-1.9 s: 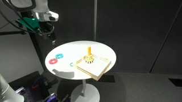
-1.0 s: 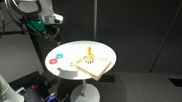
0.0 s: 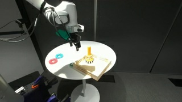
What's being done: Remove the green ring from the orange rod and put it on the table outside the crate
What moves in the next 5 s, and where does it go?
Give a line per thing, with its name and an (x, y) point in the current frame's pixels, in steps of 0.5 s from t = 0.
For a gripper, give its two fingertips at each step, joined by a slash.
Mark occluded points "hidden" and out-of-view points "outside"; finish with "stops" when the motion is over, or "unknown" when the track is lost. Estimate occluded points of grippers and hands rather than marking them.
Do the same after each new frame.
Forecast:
gripper: (77, 51)/(72, 47) (78, 51)/(73, 47) (83, 55)/(78, 51) (87, 57)/(82, 53) (90, 57)/(84, 54) (90, 56)/(84, 53) (91, 56)/(85, 54) (92, 56)/(86, 54) (92, 56)/(87, 54) (92, 56)/(88, 55) (92, 54)/(88, 53)

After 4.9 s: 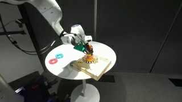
light green ring: (89, 54) (88, 49) (86, 43) (80, 46) (73, 51) (70, 58) (69, 63) (69, 66) (69, 68) stops
gripper: (92, 55)/(88, 53) (92, 50)/(88, 48) (90, 44)/(85, 43) (81, 46)/(77, 43) (75, 53)/(72, 50) (71, 60)/(67, 56) (70, 64)/(65, 60) (69, 67)/(65, 64) (69, 70)/(65, 66) (69, 71)/(63, 66) (70, 68)/(65, 63)

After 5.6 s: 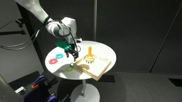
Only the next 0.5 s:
gripper: (75, 61)/(68, 58) (77, 55)/(71, 53)

